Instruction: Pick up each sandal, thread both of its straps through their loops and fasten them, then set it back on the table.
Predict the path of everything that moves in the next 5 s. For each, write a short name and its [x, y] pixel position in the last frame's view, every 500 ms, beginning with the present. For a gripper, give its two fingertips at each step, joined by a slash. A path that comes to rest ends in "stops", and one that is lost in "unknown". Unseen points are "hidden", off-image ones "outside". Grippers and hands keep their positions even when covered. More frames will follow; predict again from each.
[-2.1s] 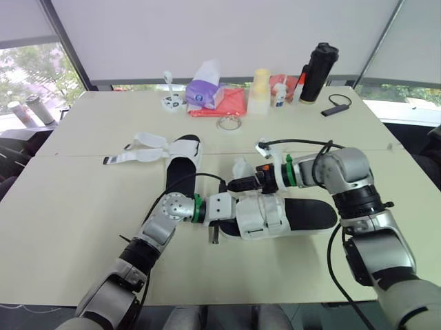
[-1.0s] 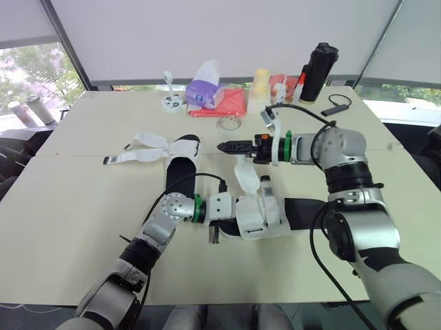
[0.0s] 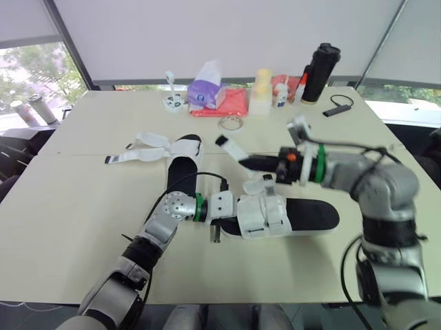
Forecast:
right gripper: [238, 161]/[239, 164] [237, 188]/[238, 192] [239, 217]/[241, 227] [245, 228]/[260, 264] [271, 240]/[283, 284] [284, 247]/[280, 283] [266, 253]/[257, 272] [258, 263]/[253, 269] [254, 253]/[253, 255] [249, 229]/[248, 232] [245, 213]/[245, 215]

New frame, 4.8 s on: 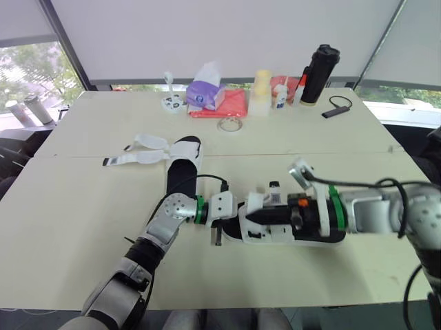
right gripper: [245, 215]/[245, 218] [245, 213]/[246, 215] [248, 214]/[249, 216] [249, 218]/[249, 220] [249, 227]/[250, 229] [255, 225]/[251, 247] [268, 220]/[265, 255] [269, 235]/[260, 262] [265, 244]/[251, 265] [260, 240]/[247, 261] [258, 239]/[252, 251]

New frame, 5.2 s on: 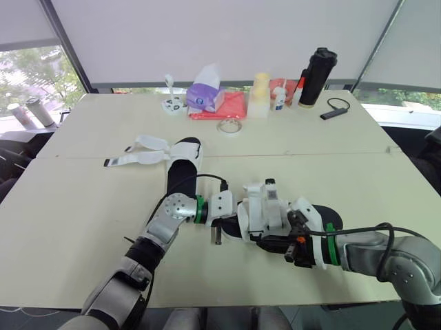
right gripper: [257, 240]/[256, 243] [258, 242]/[256, 245] [264, 269]/[263, 272] [261, 254]/[255, 262] [260, 246]/[249, 257] [255, 245]/[248, 253] [251, 244]/[248, 248] [253, 257]/[252, 261] [260, 280]/[259, 284] [266, 293]/[265, 296] [259, 240]/[259, 243]

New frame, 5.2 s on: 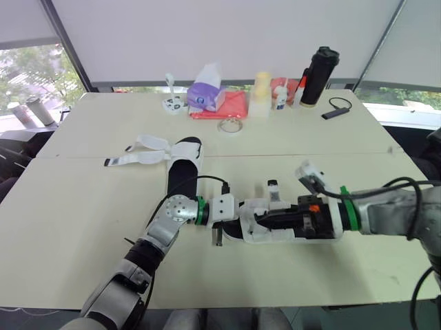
right gripper: [256, 219]/[256, 222] [255, 204]/[255, 207] [255, 190]/[254, 192] [254, 175]/[252, 177] [254, 189]/[252, 192] [254, 198]/[252, 202] [251, 195]/[249, 199] [246, 192]/[244, 195] [247, 191]/[246, 194] [252, 191]/[248, 198] [259, 181]/[249, 196]

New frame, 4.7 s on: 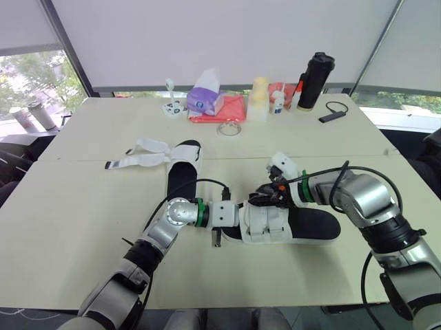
white sandal with black insole: [280, 223] [280, 223] [280, 223] [278, 221] [278, 220] [277, 219] [278, 205] [282, 182] [307, 161] [319, 158] [319, 162]
white sandal with black insole: [183, 175] [183, 175] [183, 175] [181, 175] [180, 173] [179, 171] [178, 170] [178, 170] [175, 170] [171, 171] [171, 171]
left gripper: [260, 215]/[260, 219] [260, 215]/[260, 219] [260, 215]/[260, 219] [258, 214]/[258, 218] [242, 204]/[242, 208] [227, 195]/[227, 198] [221, 188]/[221, 192] [222, 184]/[222, 187] [224, 180]/[224, 182] [225, 177]/[225, 180] [223, 176]/[223, 178]
right gripper: [255, 190]/[248, 201] [262, 174]/[249, 192] [266, 169]/[252, 190] [303, 157]/[289, 184] [280, 172]/[278, 201] [256, 187]/[267, 218] [252, 180]/[262, 206] [260, 158]/[261, 174] [294, 136]/[287, 148] [314, 129]/[300, 141] [319, 136]/[300, 151]

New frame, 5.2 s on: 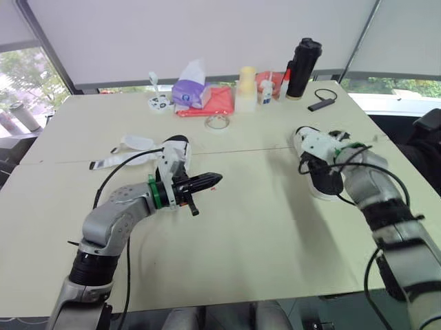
white sandal with black insole: [172, 171] [177, 170] [177, 170] [177, 170] [178, 170] [189, 174] [201, 183] [211, 193] [217, 198] stops
left gripper: [222, 175]/[222, 178] [193, 156]/[199, 160] [170, 139]/[186, 162] [167, 137]/[183, 165] [181, 146]/[188, 159] [201, 153]/[203, 159] [217, 165]/[216, 171] [232, 179]/[228, 185] [239, 186]/[234, 193] [236, 184]/[232, 191] [233, 183]/[231, 189]
right gripper: [320, 139]/[300, 157] [274, 173]/[260, 197] [259, 178]/[244, 199] [258, 175]/[242, 195] [261, 174]/[244, 192] [262, 174]/[244, 192] [269, 172]/[250, 190] [279, 168]/[258, 187] [284, 167]/[262, 186] [282, 167]/[259, 187] [279, 168]/[256, 188]

